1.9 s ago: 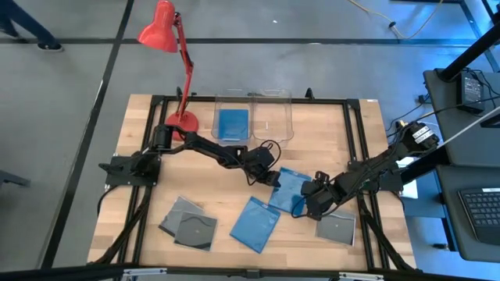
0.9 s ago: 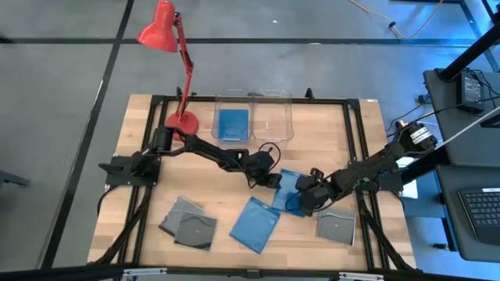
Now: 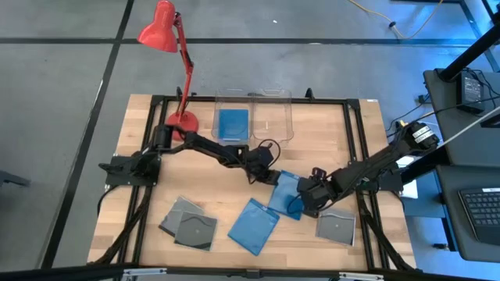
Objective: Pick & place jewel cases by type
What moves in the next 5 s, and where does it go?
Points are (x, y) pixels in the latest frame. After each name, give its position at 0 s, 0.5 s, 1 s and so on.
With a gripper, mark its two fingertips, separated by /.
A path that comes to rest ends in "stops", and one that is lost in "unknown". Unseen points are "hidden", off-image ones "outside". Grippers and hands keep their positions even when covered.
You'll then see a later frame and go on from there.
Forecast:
blue plastic disc case: (288, 195) (289, 195) (284, 195) (276, 194) (276, 194) (276, 193) (279, 165) (249, 114) (234, 115) (229, 116) (232, 122)
robot's left gripper: (275, 186)/(278, 186) (276, 185)/(278, 186) (273, 187)/(278, 189) (282, 188)/(288, 189) (281, 189)/(285, 190) (283, 185)/(283, 185) (286, 158)/(286, 159) (255, 107)/(255, 107) (237, 106)/(238, 106) (233, 107)/(234, 107) (235, 112)/(236, 112)
robot's right gripper: (303, 200)/(306, 190) (306, 204)/(308, 194) (302, 204)/(304, 193) (291, 205)/(293, 195) (292, 205)/(294, 195) (292, 205)/(295, 194) (297, 200)/(300, 190) (289, 187)/(294, 178) (279, 178)/(285, 170) (279, 171)/(285, 163) (276, 169)/(283, 161)

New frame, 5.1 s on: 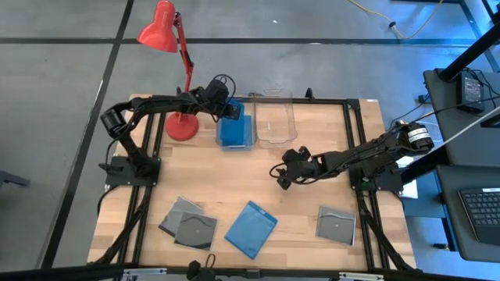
robot's left gripper: (234, 113)/(236, 114) (234, 108)/(240, 109) (245, 102)/(249, 103) (245, 118)/(249, 123) (234, 178)/(234, 187) (229, 222)/(225, 233) (236, 227)/(236, 239) (242, 229)/(244, 238) (248, 223)/(249, 230) (235, 207)/(239, 210) (235, 208)/(240, 211)
robot's right gripper: (276, 169)/(283, 161) (277, 170)/(283, 161) (277, 170)/(283, 162) (277, 171)/(283, 162) (276, 173)/(282, 164) (274, 183)/(280, 177) (273, 189)/(280, 184) (274, 216)/(277, 205) (273, 245)/(277, 233) (267, 256)/(271, 244) (265, 253)/(270, 241)

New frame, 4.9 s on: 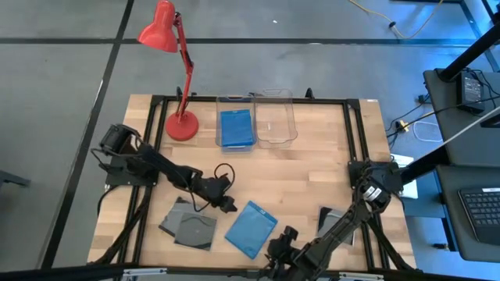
blue plastic disc case: (251, 229) (251, 229) (248, 226) (246, 224) (246, 222) (247, 213) (248, 180) (249, 146) (246, 123) (236, 122) (232, 122)
robot's left gripper: (233, 208)/(238, 211) (238, 212)/(243, 216) (240, 218)/(245, 221) (246, 218)/(249, 222) (248, 217)/(250, 219) (254, 213)/(254, 213) (267, 176)/(267, 176) (257, 133)/(257, 133) (244, 111)/(245, 111) (233, 115)/(233, 115) (231, 117)/(232, 117)
robot's right gripper: (266, 254)/(271, 242) (265, 249)/(270, 238) (260, 238)/(266, 227) (258, 236)/(264, 225) (258, 236)/(264, 225) (267, 227)/(272, 216) (289, 202)/(295, 191) (292, 189)/(297, 178) (294, 186)/(300, 176) (286, 181)/(292, 171) (275, 179)/(281, 169)

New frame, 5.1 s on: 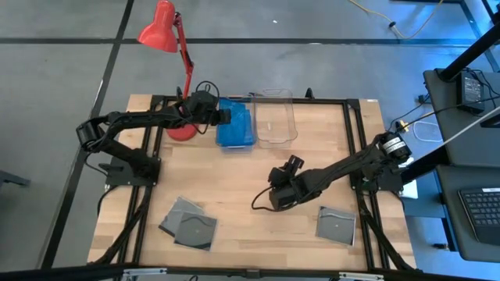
robot's left gripper: (231, 117)/(232, 117) (230, 118)/(234, 118) (229, 114)/(232, 114) (230, 120)/(231, 121) (223, 162)/(224, 166) (191, 195)/(195, 196) (175, 218)/(181, 219) (176, 221)/(181, 223) (174, 223)/(180, 225) (176, 227)/(181, 229) (180, 229)/(185, 231)
robot's right gripper: (274, 179)/(279, 169) (273, 179)/(278, 169) (273, 179)/(278, 169) (273, 179)/(278, 169) (265, 184)/(271, 173) (252, 192)/(257, 182) (235, 215)/(237, 204) (232, 242)/(232, 230) (221, 248)/(221, 235) (216, 247)/(217, 235) (225, 247)/(225, 234)

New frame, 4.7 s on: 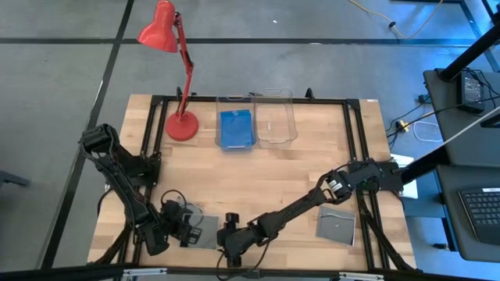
black CD jewel case: (199, 232) (200, 232) (200, 232) (200, 232) (200, 232) (201, 233) (204, 233) (204, 234) (203, 235) (199, 223) (219, 188)
robot's left gripper: (179, 229)/(184, 231) (180, 229)/(185, 231) (180, 229)/(185, 231) (182, 231)/(187, 233) (183, 232)/(188, 234) (185, 234)/(190, 236) (187, 233)/(192, 235) (185, 233)/(190, 237) (181, 230)/(185, 234) (177, 226)/(179, 230) (182, 206)/(183, 210)
robot's right gripper: (218, 249)/(218, 237) (223, 248)/(227, 237) (217, 244)/(224, 237) (212, 241)/(219, 233) (205, 247)/(211, 239) (203, 242)/(209, 235) (206, 240)/(208, 237) (209, 241)/(210, 239) (209, 244)/(209, 243) (207, 235)/(207, 235) (237, 186)/(237, 185)

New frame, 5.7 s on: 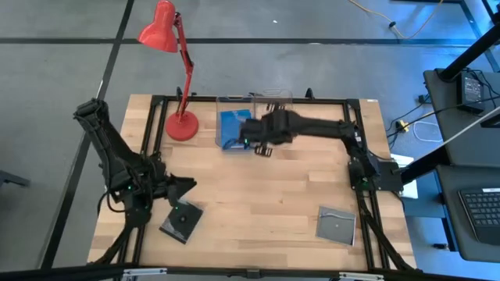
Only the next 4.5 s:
black CD jewel case: (260, 131) (270, 120) (274, 123) (275, 125) stops
robot's left gripper: (194, 180)/(197, 183) (198, 170)/(201, 174) (201, 163)/(205, 166) (201, 163)/(206, 166) (201, 163)/(206, 166) (201, 163)/(206, 166) (201, 163)/(206, 166) (202, 176)/(206, 180) (201, 179)/(205, 183) (201, 178)/(209, 185)
robot's right gripper: (266, 127)/(266, 127) (281, 114)/(281, 113) (281, 118)/(281, 118) (281, 121)/(282, 118) (283, 126)/(284, 121) (282, 136)/(282, 131) (282, 135)/(282, 130) (248, 125)/(250, 120) (228, 180)/(227, 173) (230, 208)/(230, 202)

